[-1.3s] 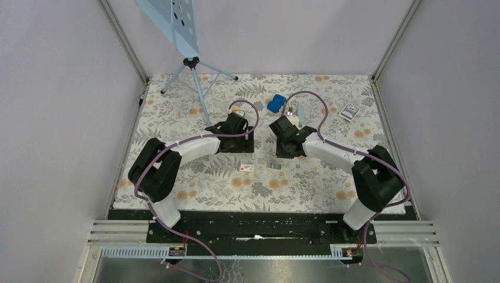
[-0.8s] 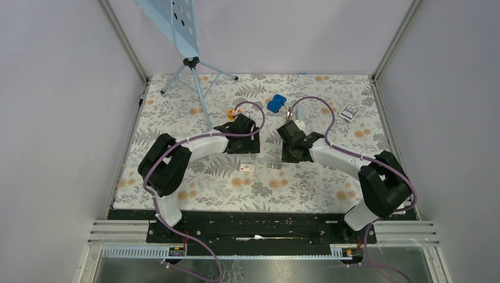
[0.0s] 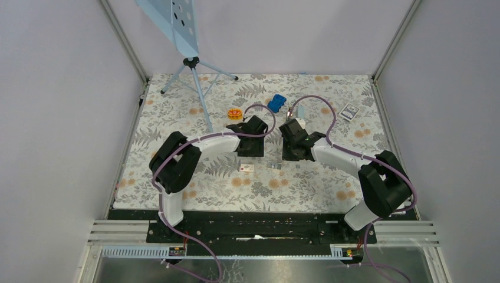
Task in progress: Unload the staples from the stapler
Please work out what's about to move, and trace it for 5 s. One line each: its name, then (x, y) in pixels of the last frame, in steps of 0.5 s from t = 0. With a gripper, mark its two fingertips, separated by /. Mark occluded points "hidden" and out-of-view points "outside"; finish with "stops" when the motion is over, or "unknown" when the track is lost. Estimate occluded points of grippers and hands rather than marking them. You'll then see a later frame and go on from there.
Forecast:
left gripper: (262, 156)/(249, 156) (265, 157)/(253, 157) (269, 158)/(257, 158) (273, 159)/(260, 159) (276, 160)/(264, 160) (280, 161)/(268, 161) (284, 162)/(271, 162) (278, 160)/(266, 160) (271, 157)/(258, 157) (263, 153)/(251, 154) (254, 150)/(241, 150)
right gripper: (283, 159)/(295, 160) (286, 161)/(298, 162) (289, 162)/(301, 163) (292, 163)/(304, 165) (295, 165)/(307, 166) (298, 166)/(310, 168) (301, 167)/(313, 169) (300, 166)/(312, 168) (298, 164)/(310, 166) (296, 162)/(308, 163) (281, 153)/(295, 154)

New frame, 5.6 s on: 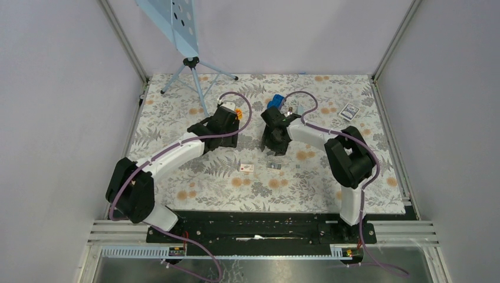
short silver staple strip: hidden hidden (270, 149) (270, 149) (270, 149) (270, 154) (272, 156) (279, 158) (285, 163) (290, 170) (287, 178)
right gripper: (263, 149)/(276, 155) (260, 146)/(273, 153) (259, 146)/(272, 150) (262, 146)/(274, 147) (263, 147)/(275, 148) (268, 154)/(273, 154) (270, 156)/(275, 156) (277, 157)/(282, 158) (283, 163)/(287, 163) (288, 169)/(293, 169) (285, 176)/(290, 178)

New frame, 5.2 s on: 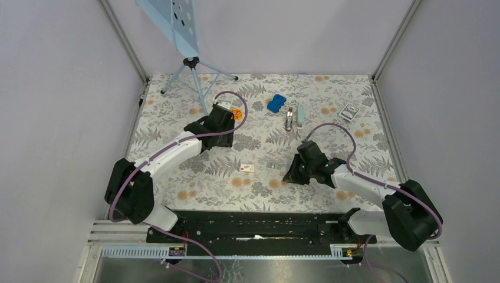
right gripper: (284, 180)/(289, 182) (282, 177)/(292, 180) (281, 175)/(294, 179) (282, 179)/(291, 181) (283, 179)/(292, 181) (284, 176)/(294, 178) (286, 171)/(299, 172) (290, 166)/(303, 167) (294, 166)/(300, 166) stops

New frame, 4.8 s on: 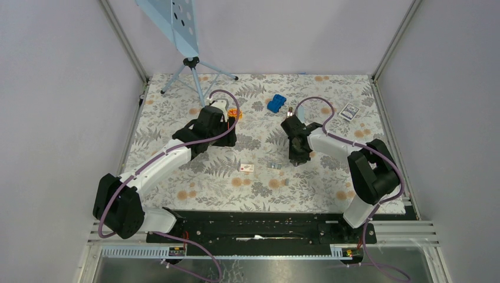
short silver staple strip: (296, 164) (292, 165) (286, 165) (280, 164) (277, 163) (277, 163) hidden hidden hidden hidden hidden
right gripper: (294, 164)/(299, 164) (290, 164)/(295, 165) (284, 164)/(289, 165) (278, 162)/(283, 164) (274, 161)/(280, 163) (273, 161)/(281, 163) (275, 162)/(286, 165) (283, 176)/(297, 180) (283, 181)/(294, 184) (284, 180)/(290, 181) (279, 172)/(284, 173)

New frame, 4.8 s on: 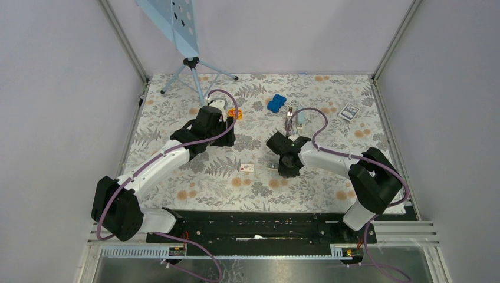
left gripper: (234, 145)/(223, 145) (234, 145)/(223, 145) (234, 145)/(223, 145) (234, 145)/(223, 145) (234, 145)/(223, 145) (234, 145)/(223, 145) (234, 145)/(223, 145) (232, 144)/(221, 145) (224, 143)/(212, 145) (214, 140)/(203, 144) (214, 141)/(202, 145)
right gripper: (281, 176)/(287, 177) (275, 166)/(281, 167) (273, 163)/(278, 165) (272, 163)/(278, 165) (272, 163)/(277, 165) (272, 163)/(277, 165) (271, 159)/(280, 162) (272, 159)/(283, 158) (274, 165)/(283, 160) (274, 170)/(282, 163) (275, 173)/(281, 165)

